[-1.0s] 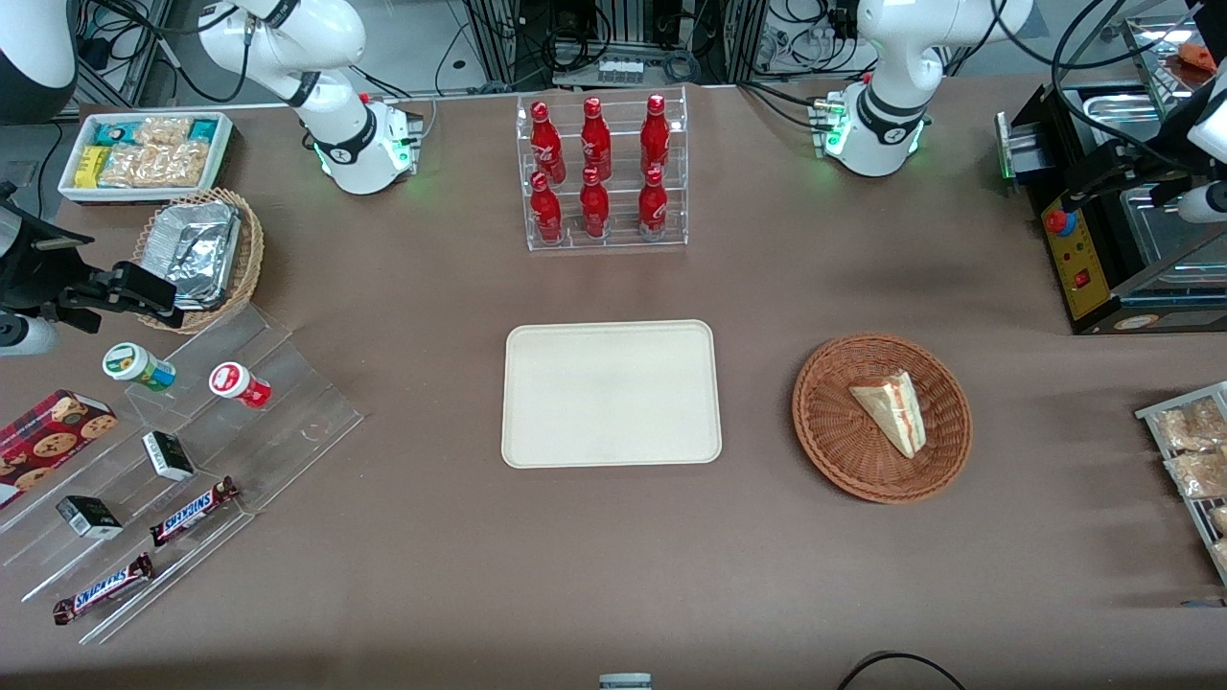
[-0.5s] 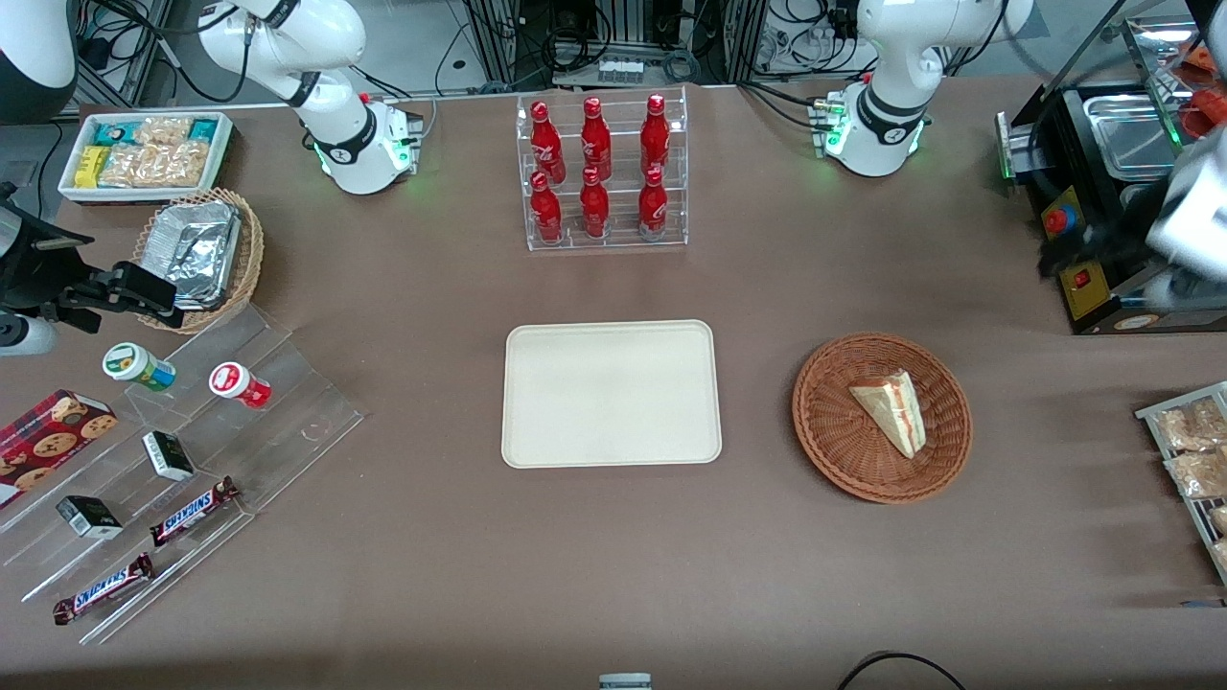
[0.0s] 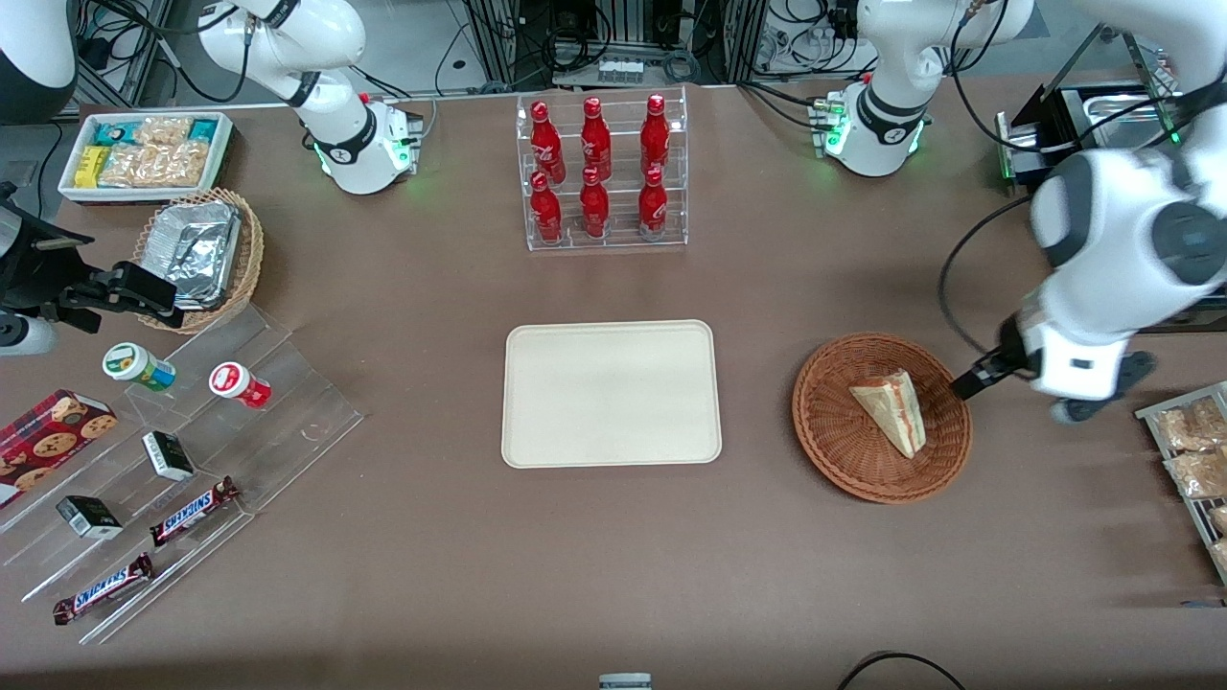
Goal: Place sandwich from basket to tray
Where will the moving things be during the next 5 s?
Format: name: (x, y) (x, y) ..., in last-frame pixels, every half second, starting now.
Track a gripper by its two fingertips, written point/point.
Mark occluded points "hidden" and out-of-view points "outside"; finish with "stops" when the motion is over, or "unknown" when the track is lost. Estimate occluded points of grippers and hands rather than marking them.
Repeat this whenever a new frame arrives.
triangular sandwich: (890, 410) (890, 410) (890, 410) (890, 409) (889, 396) (764, 385) (635, 389) (607, 395) stops
gripper: (958, 390)/(1006, 357) (902, 415)/(937, 381) (882, 412)/(917, 380) (879, 405)/(899, 387) (890, 377)/(899, 371) (760, 350)/(770, 347) (625, 361)/(635, 360) (603, 376)/(613, 375) (584, 375)/(630, 368) (691, 338)/(754, 315) (902, 312)/(976, 292)

